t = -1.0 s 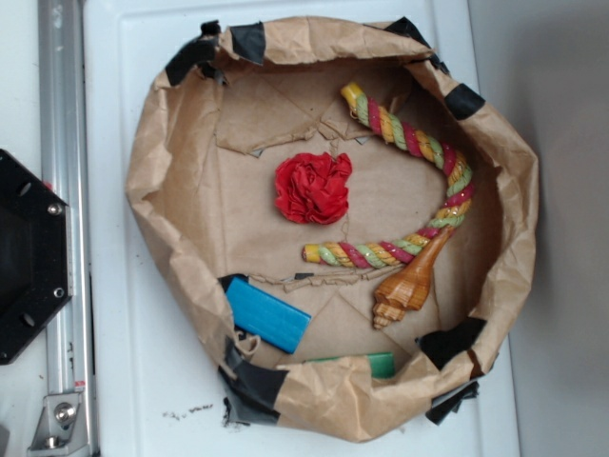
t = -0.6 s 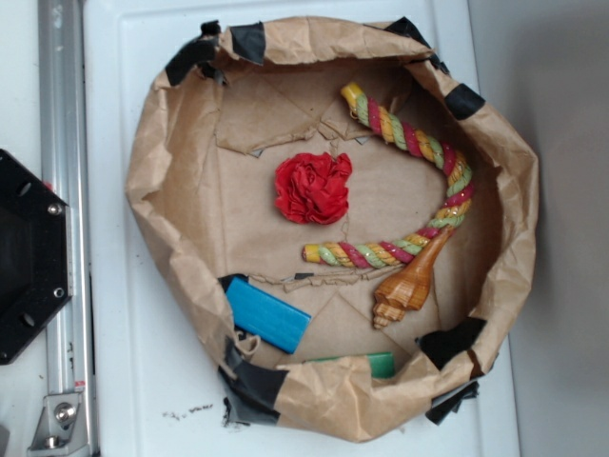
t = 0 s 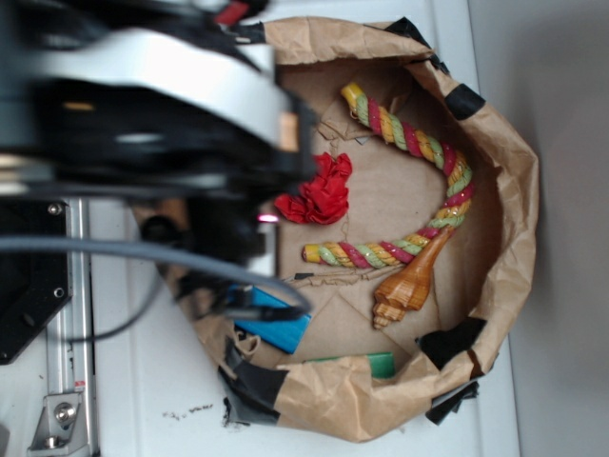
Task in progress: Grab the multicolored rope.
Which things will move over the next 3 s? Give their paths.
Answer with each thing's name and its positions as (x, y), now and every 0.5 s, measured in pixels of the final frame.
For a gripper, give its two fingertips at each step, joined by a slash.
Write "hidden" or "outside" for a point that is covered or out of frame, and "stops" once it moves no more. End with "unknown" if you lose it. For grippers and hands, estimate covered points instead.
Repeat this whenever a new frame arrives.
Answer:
multicolored rope: (405, 183) (405, 183) (405, 183) (406, 180) (406, 180) (406, 185) (403, 199)
red crumpled paper: (313, 189) (313, 189) (313, 189) (313, 193) (315, 194) (300, 194) (299, 198)
robot's right gripper: (266, 122)/(264, 252) (359, 133)/(333, 225) (410, 86)/(389, 177) (424, 95)/(393, 174) (419, 128)/(395, 184) (399, 150)/(384, 187) (394, 203)/(377, 242)

